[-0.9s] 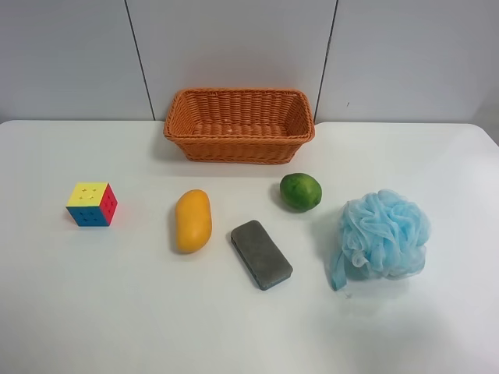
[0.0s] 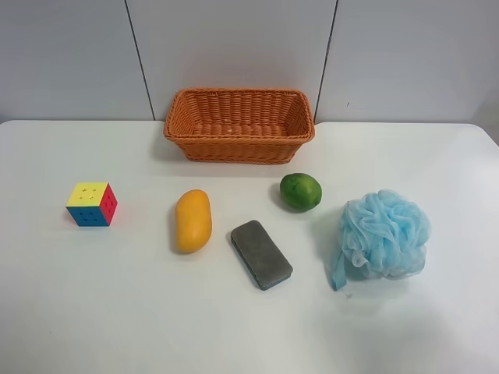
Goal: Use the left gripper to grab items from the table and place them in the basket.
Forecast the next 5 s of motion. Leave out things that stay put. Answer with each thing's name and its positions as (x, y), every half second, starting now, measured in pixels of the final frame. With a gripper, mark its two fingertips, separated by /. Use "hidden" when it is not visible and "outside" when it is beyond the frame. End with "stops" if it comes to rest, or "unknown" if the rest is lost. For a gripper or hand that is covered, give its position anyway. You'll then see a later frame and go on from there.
orange mango: (193, 221) (193, 221) (193, 221) (193, 221) (193, 221) (193, 221) (191, 221) (189, 218) (189, 164) (216, 87) (238, 90)
black gripper: outside outside outside (48, 167)/(117, 167) (127, 187)/(195, 186) (153, 216)/(216, 210) (168, 221)/(212, 216) (170, 218)/(209, 213) (169, 165)/(211, 161) (198, 85)/(237, 81) (223, 81)/(255, 80)

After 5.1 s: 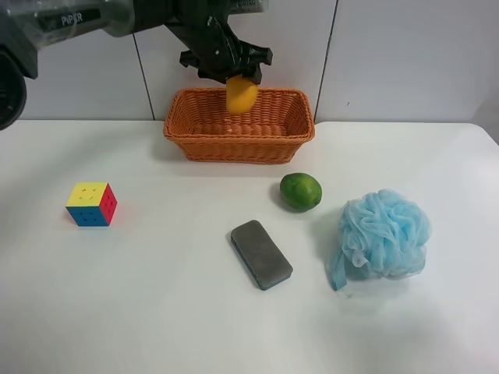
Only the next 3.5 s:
orange mango: (242, 93) (243, 107) (244, 121) stops
black gripper: (227, 83)/(258, 83) (220, 84)/(260, 84) (213, 85)/(262, 84) (171, 52)/(229, 54) (106, 71)/(172, 80) (0, 160)/(73, 167) outside outside

